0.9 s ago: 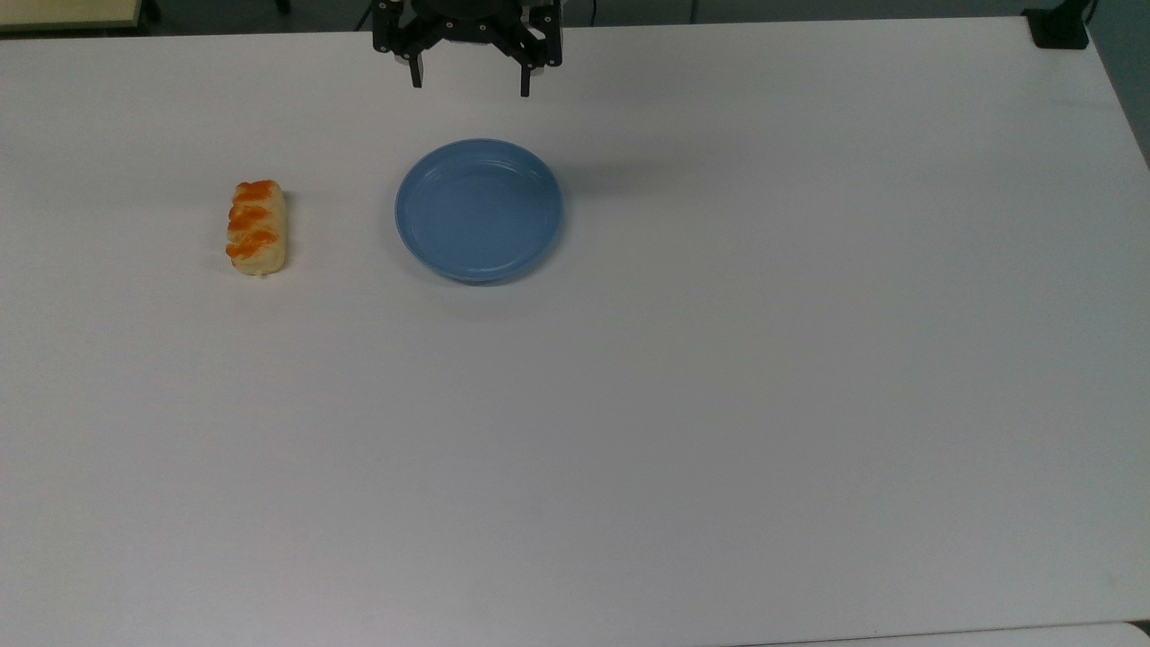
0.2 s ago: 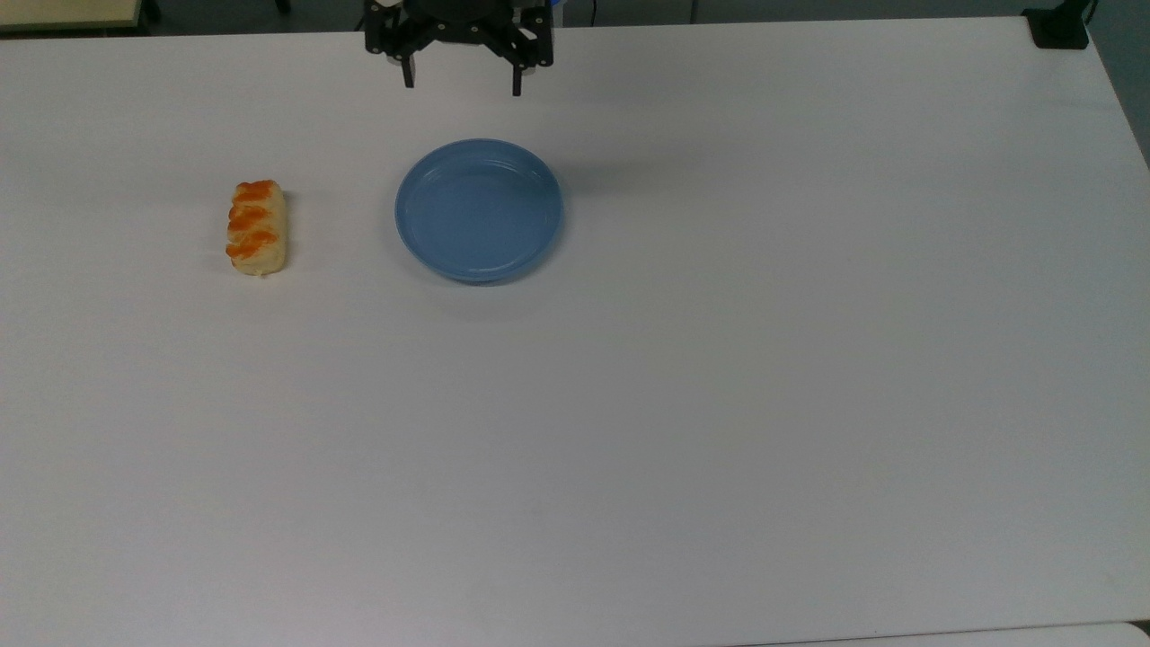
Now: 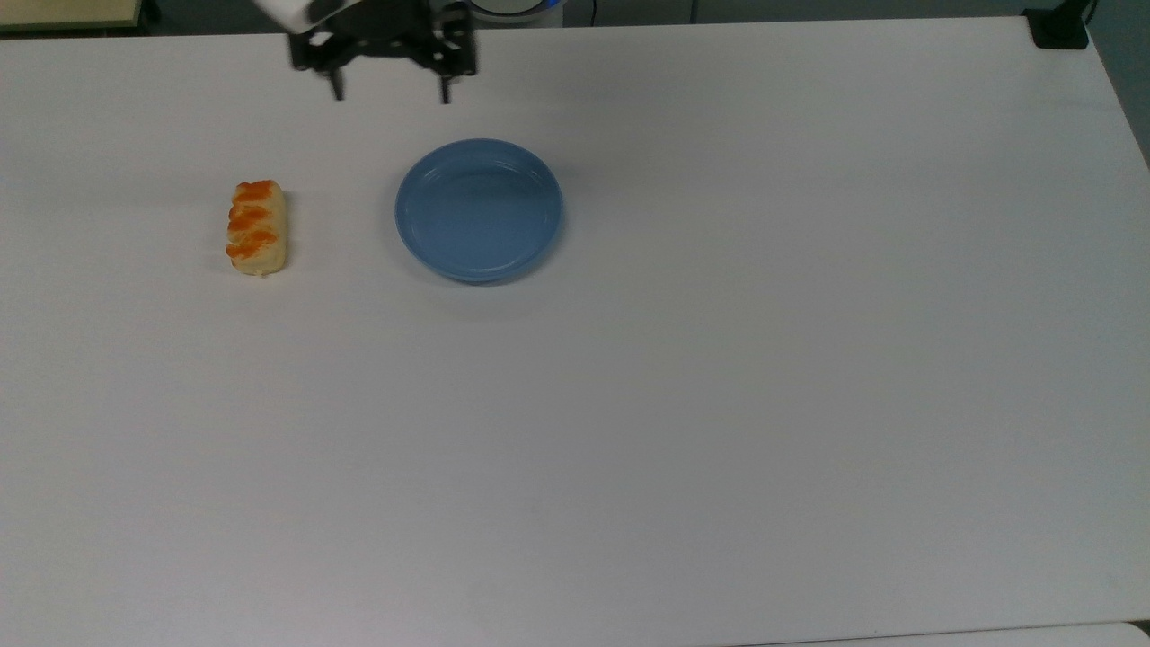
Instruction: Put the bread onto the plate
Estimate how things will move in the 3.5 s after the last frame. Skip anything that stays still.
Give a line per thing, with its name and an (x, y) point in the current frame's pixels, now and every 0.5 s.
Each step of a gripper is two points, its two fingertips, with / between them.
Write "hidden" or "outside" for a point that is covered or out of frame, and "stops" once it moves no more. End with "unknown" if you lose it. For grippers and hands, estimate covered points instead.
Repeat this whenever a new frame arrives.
toasted bread roll: (257, 228) (257, 228) (257, 227) (340, 201) (454, 206) (471, 211) stops
black two-finger gripper: (340, 99)/(446, 102) (220, 215)/(308, 215) (229, 240)/(281, 244) (315, 215)/(365, 216) (432, 220)/(481, 220) (442, 226)/(506, 226) (434, 185)/(520, 185) (428, 119)/(532, 122)

